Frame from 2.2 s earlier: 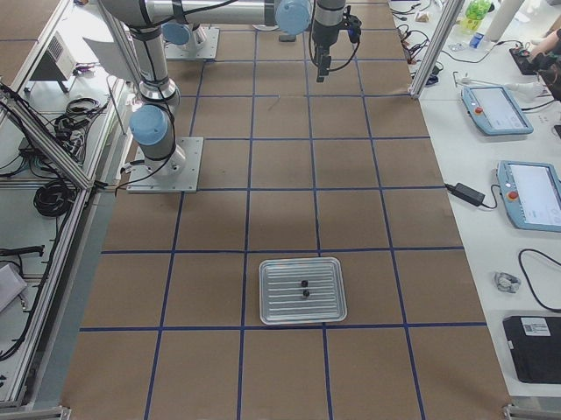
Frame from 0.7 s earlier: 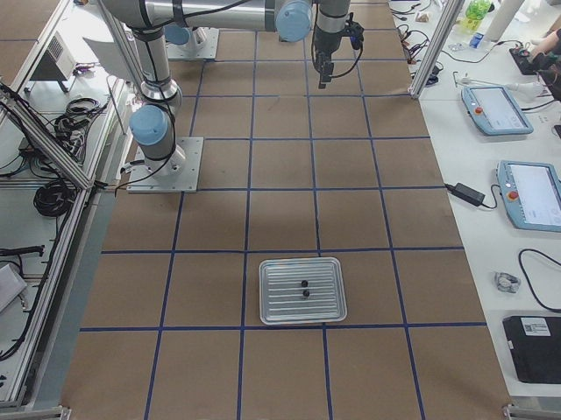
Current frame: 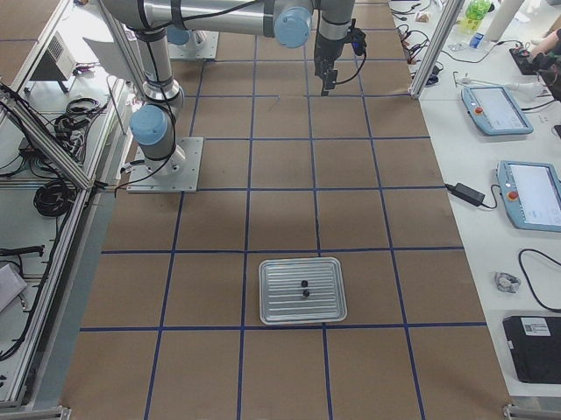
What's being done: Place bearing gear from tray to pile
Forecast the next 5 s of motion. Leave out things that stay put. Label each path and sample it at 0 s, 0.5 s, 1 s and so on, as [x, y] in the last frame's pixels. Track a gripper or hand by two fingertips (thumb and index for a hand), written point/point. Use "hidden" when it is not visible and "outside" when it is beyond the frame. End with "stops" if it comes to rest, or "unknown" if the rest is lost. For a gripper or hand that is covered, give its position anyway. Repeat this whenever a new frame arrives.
hand on the right: [536, 56]/[529, 59] [536, 56]/[529, 59] [536, 56]/[529, 59] [536, 56]/[529, 59] [536, 56]/[529, 59] [534, 55]/[526, 57] [531, 53]/[523, 53] [528, 51]/[519, 50] [528, 50]/[519, 48] stops
robot's right gripper: [318, 76]/[324, 94] [316, 116]/[326, 137] [308, 189]/[323, 213] [306, 247]/[323, 270] [301, 271]/[319, 293] [300, 276]/[318, 297] [299, 275]/[317, 296] [299, 276]/[316, 295] [301, 280]/[312, 292] stops

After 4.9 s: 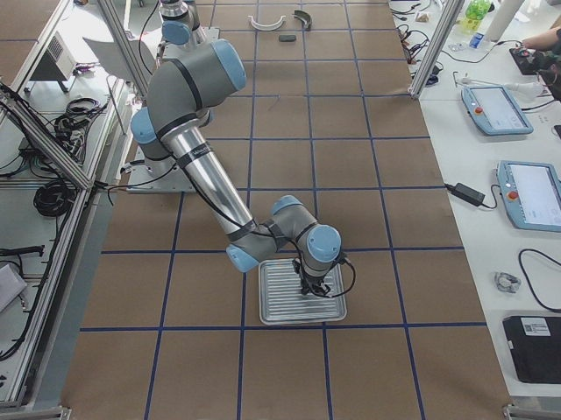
small black bearing gear: hidden hidden hidden hidden hidden [343, 163] [332, 140] [313, 100] [296, 64] [291, 64] [287, 66]
robot's right gripper: [304, 281]/[311, 289] [307, 280]/[313, 287] [309, 282]/[312, 286] [309, 281]/[313, 286] [319, 262]/[323, 266] [335, 196]/[339, 200] [342, 126]/[344, 129] [317, 81]/[318, 84] [296, 60]/[296, 63] [287, 60]/[287, 63] [288, 64]/[287, 67]

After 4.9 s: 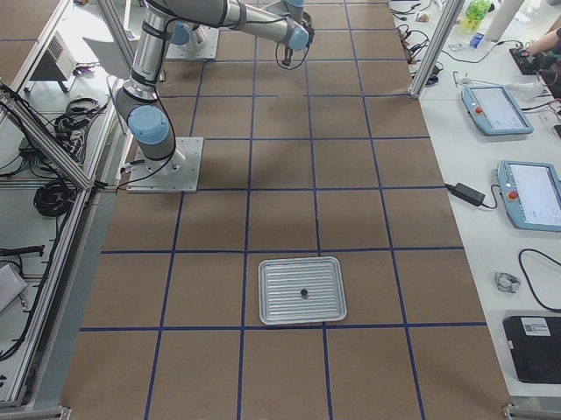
small black bearing gear: [287, 65] [289, 71] [291, 77] hidden hidden [292, 80] stops
robot's left gripper: outside outside outside outside [302, 8]/[303, 20] [303, 31]/[302, 43] [302, 51]/[301, 63] [295, 66]/[294, 78] [293, 70]/[292, 82] stops
robot's right gripper: [287, 63]/[286, 66] [293, 72]/[293, 75] [303, 74]/[302, 84] [314, 86]/[315, 101] [312, 135]/[316, 155] [293, 193]/[299, 217] [290, 258]/[295, 283] [295, 278]/[301, 305] [298, 276]/[304, 302] [299, 281]/[304, 301] [300, 282]/[304, 300]

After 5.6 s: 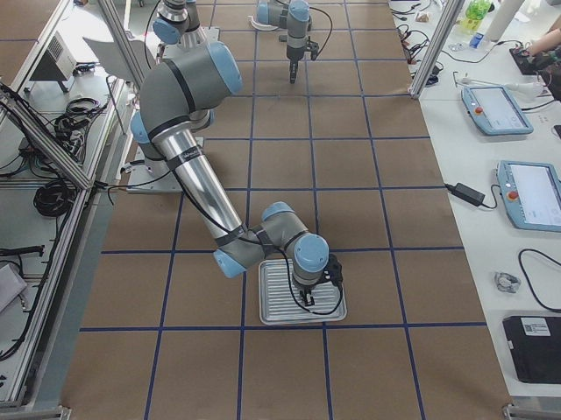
small black bearing gear: [293, 81] [296, 66] [299, 50] [300, 35] [296, 24] hidden hidden hidden hidden hidden hidden
small black bearing gear: hidden hidden hidden [325, 232] [332, 155] [315, 114] [299, 88] [295, 89] stops
robot's left gripper: [292, 79]/[292, 83] [297, 75]/[297, 79] [301, 58]/[301, 61] [300, 32]/[300, 35] [296, 23]/[295, 25] [291, 28]/[290, 30] [292, 25]/[289, 30] [296, 21]/[294, 31] [300, 28]/[300, 38] [302, 45]/[305, 56] [299, 71]/[301, 84]
robot's right gripper: [301, 285]/[304, 298] [301, 287]/[303, 295] [305, 276]/[307, 283] [320, 226]/[322, 232] [331, 150]/[333, 155] [314, 100]/[315, 104] [295, 84]/[295, 88] [291, 87]/[291, 90] [297, 83]/[298, 95] [306, 88]/[311, 103] [305, 69]/[311, 85]

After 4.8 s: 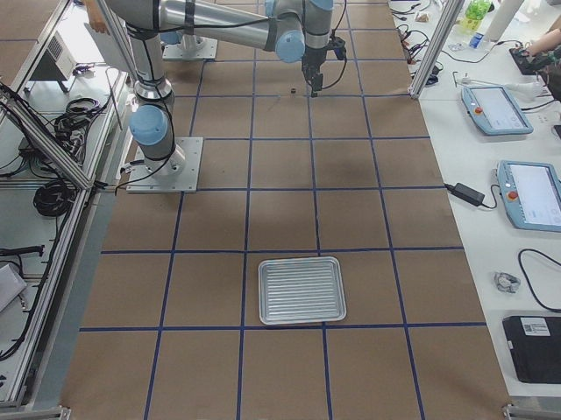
white chair: [117, 48] [118, 39] [111, 49] [103, 60] [99, 75] [97, 91] [95, 108] [95, 126] [95, 144] [93, 157] [89, 165]
hand on the left: [105, 26]/[102, 33] outside outside [89, 21]/[86, 29] [86, 36]/[82, 43] [81, 55]/[77, 63] [76, 75]/[72, 83] [71, 102]/[66, 109] [66, 132]/[61, 138] [54, 150]/[49, 155] [37, 158]/[32, 164]
robot's left gripper: [301, 59]/[304, 71] [295, 81]/[297, 93] [293, 86]/[294, 98] [292, 87]/[293, 98] [292, 91]/[293, 96] [296, 87]/[297, 90] [300, 61]/[299, 64] [292, 35]/[291, 38] [287, 27]/[286, 29] stops
robot's right gripper: [308, 81]/[313, 96] [305, 60]/[310, 77] [305, 59]/[306, 76] [301, 54]/[302, 71] [297, 50]/[297, 67] stops

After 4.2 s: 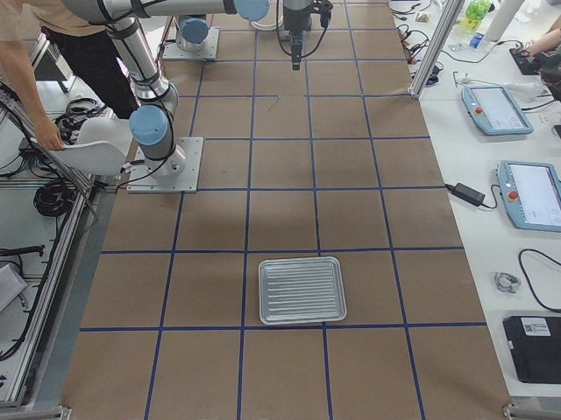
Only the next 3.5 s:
white chair: [95, 152] [91, 160] [87, 168] [84, 174] stops
hand on the left: [64, 145]/[59, 150] [47, 153]/[42, 159] [30, 161]/[25, 167] [35, 150]/[30, 156] [100, 89]/[96, 95] outside outside outside
robot's left gripper: [286, 28]/[285, 30] [284, 29]/[284, 32] [288, 21]/[285, 30] [302, 3]/[302, 14] outside outside outside outside

